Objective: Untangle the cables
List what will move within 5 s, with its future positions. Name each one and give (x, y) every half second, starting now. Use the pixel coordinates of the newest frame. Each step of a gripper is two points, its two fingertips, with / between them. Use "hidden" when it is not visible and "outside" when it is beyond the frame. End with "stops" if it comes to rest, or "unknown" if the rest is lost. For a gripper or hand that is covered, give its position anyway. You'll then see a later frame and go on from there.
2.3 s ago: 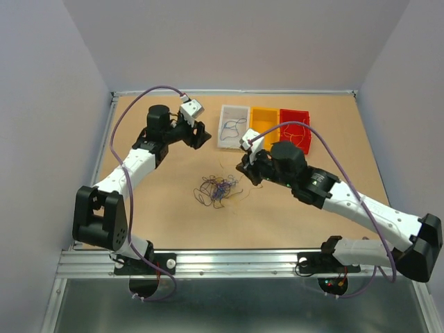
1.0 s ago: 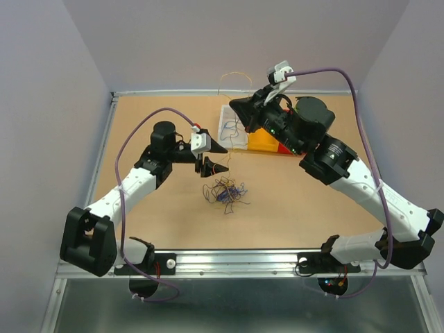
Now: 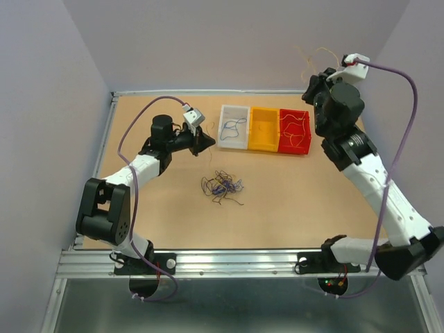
thin yellow cable: (314, 71) (309, 103) (299, 129) (293, 132) (289, 133) stops
robot's right gripper: (314, 75)/(314, 75) (321, 93)/(321, 93) (318, 110)/(318, 110) (303, 122)/(303, 122) (293, 133)/(293, 133) (290, 136)/(296, 138) (289, 120)/(304, 125) (283, 122)/(301, 128) (273, 138)/(288, 143) (279, 143)/(279, 143) (286, 137)/(286, 137)

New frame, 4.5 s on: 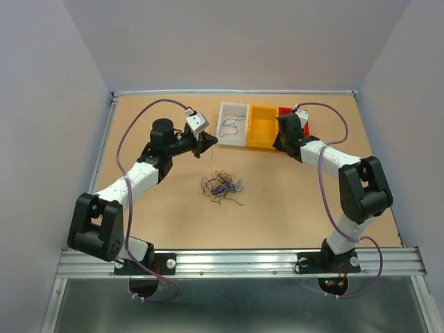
thin yellow cable: (289, 133) (289, 132) (290, 126) stops
thin yellow cable: (215, 155) (215, 155) (216, 156) (216, 156) (216, 156) (216, 157) (217, 157) (217, 158) (217, 149) (217, 136) (226, 144)
robot's left gripper: (218, 140)/(218, 140) (218, 140)/(218, 140) (219, 140)/(219, 140) (219, 140)/(219, 140) (220, 140)/(220, 140) (221, 142)/(221, 142) (222, 142)/(222, 142) (222, 143)/(222, 143) (225, 134)/(225, 134) (224, 116)/(224, 116) (222, 130)/(222, 130)
robot's right gripper: (279, 143)/(279, 143) (286, 137)/(286, 137) (296, 126)/(296, 126) (307, 124)/(307, 124) (301, 128)/(301, 128) (289, 136)/(289, 136) (291, 120)/(299, 123) (251, 151)/(267, 148) (216, 182)/(223, 170) (213, 175)/(213, 175) (228, 152)/(228, 152)

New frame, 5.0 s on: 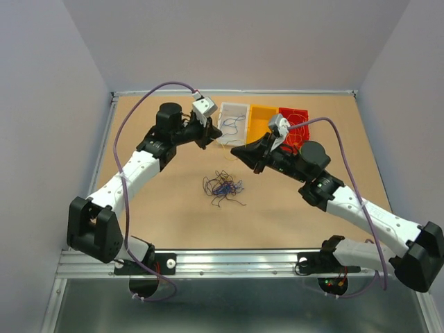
thin yellow cable: (227, 145) (231, 148) (232, 152) (233, 153) (232, 153) (233, 154) (258, 139) (282, 136) (287, 133) stops
robot's left gripper: (222, 133)/(222, 133) (233, 145)/(233, 145) (237, 151)/(237, 151) (238, 155)/(238, 155) (237, 154)/(237, 154) (237, 154)/(237, 154) (229, 140)/(235, 151) (220, 133)/(228, 143) (219, 132)/(228, 142) stops
robot's right gripper: (230, 149)/(230, 149) (234, 138)/(234, 138) (231, 138)/(232, 137) (229, 139)/(231, 138) (230, 140)/(233, 138) (228, 143)/(229, 143) (247, 129)/(247, 129) (294, 120)/(294, 120) (294, 120)/(294, 120) (290, 130)/(290, 130) (289, 114)/(294, 116)

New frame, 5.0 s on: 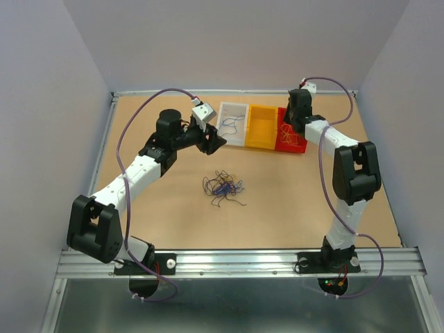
thin purple cable: (222, 187) (222, 187) (222, 187) (222, 187) (226, 184) (225, 177) (224, 157) (196, 140) (175, 150) (184, 153) (192, 144)
thin blue cable: (225, 189) (225, 189) (225, 189) (224, 189) (227, 186) (225, 180) (222, 165) (220, 172) (182, 180) (181, 184) (196, 180)
thin dark brown cable: (221, 190) (221, 190) (221, 190) (221, 191) (224, 191) (223, 188) (223, 182) (217, 182) (197, 187) (189, 191) (195, 189)
robot's left gripper: (218, 130)/(227, 141) (223, 136)/(232, 148) (226, 159)/(231, 174) (230, 188)/(231, 191) (232, 179)/(232, 179) (232, 161)/(232, 161) (238, 141)/(238, 141) (173, 77)/(173, 77) (155, 72)/(155, 72) (194, 84)/(194, 84) (193, 66)/(193, 66)
robot's right gripper: (289, 115)/(294, 117) (281, 127)/(294, 130) (268, 153)/(283, 153) (269, 151)/(285, 152) (265, 154)/(279, 152) (239, 172)/(246, 160) (221, 175)/(222, 172) (224, 182)/(226, 176) (228, 190)/(233, 174) (217, 174)/(221, 154) (178, 165)/(180, 159)

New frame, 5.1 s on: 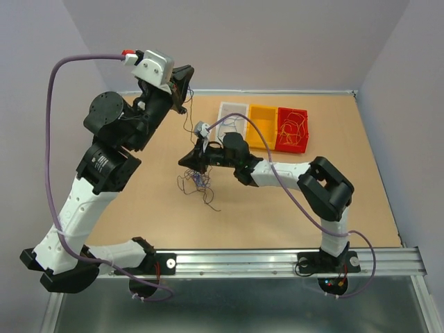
thin purple cable: (193, 142) (202, 136) (208, 149) (223, 157) (220, 161) (214, 159) (210, 158) (215, 156) (225, 148) (236, 136) (231, 133)
thin blue cable: (199, 178) (222, 178) (217, 175) (240, 180) (232, 180) (220, 176) (213, 173) (215, 172) (224, 165) (234, 153) (231, 148)
thin dark brown cable: (196, 188) (218, 199) (225, 208) stops
robot's left gripper: (192, 67)/(192, 67) (174, 79)/(174, 79) (200, 113)/(200, 113) (206, 119)/(206, 119) (212, 127)/(212, 127) (210, 126)/(210, 126) (213, 131)/(213, 131) (205, 124)/(218, 136) (199, 129)/(214, 147) (222, 143)/(230, 159) (232, 144)/(239, 155)
robot's right gripper: (178, 163)/(178, 163) (193, 137)/(193, 137) (208, 161)/(208, 161) (212, 150)/(212, 150) (203, 147)/(203, 147) (203, 144)/(208, 139) (202, 147)/(206, 144) (206, 141)/(206, 141) (231, 121)/(231, 121) (235, 109)/(235, 109) (228, 109)/(228, 109)

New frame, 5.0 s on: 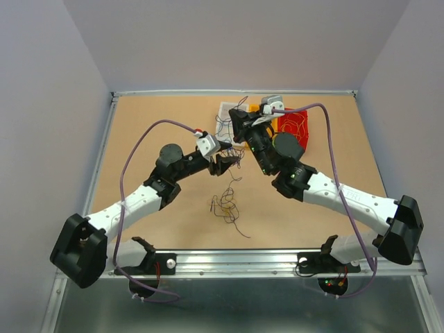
thin purple cable: (231, 133) (234, 117) (260, 104) (253, 110) (235, 118) (231, 122) (229, 123) (228, 121) (245, 114) (283, 99) (312, 114)
thin blue cable: (231, 148) (232, 129) (255, 132) (252, 137) (230, 139) (230, 145) (232, 147) (235, 144) (239, 141) (240, 144) (237, 147)
thin dark brown cable: (226, 207) (226, 205) (228, 195) stops
robot's left gripper: (232, 144)/(239, 156) (238, 150)/(238, 150) (233, 149)/(237, 154) (222, 141)/(234, 160) (222, 138)/(236, 161) (225, 138)/(239, 158) (229, 140)/(241, 161) (237, 140)/(241, 146) (241, 140)/(241, 140) (240, 144)/(240, 144) (229, 145)/(232, 148)
robot's right gripper: (228, 109)/(228, 109) (234, 96)/(234, 96) (274, 64)/(274, 64) (256, 78)/(256, 78) (235, 91)/(235, 91) (229, 93)/(229, 93) (223, 98)/(223, 98) (221, 98)/(221, 98) (232, 94)/(232, 94) (280, 72)/(280, 72) (310, 66)/(310, 66)

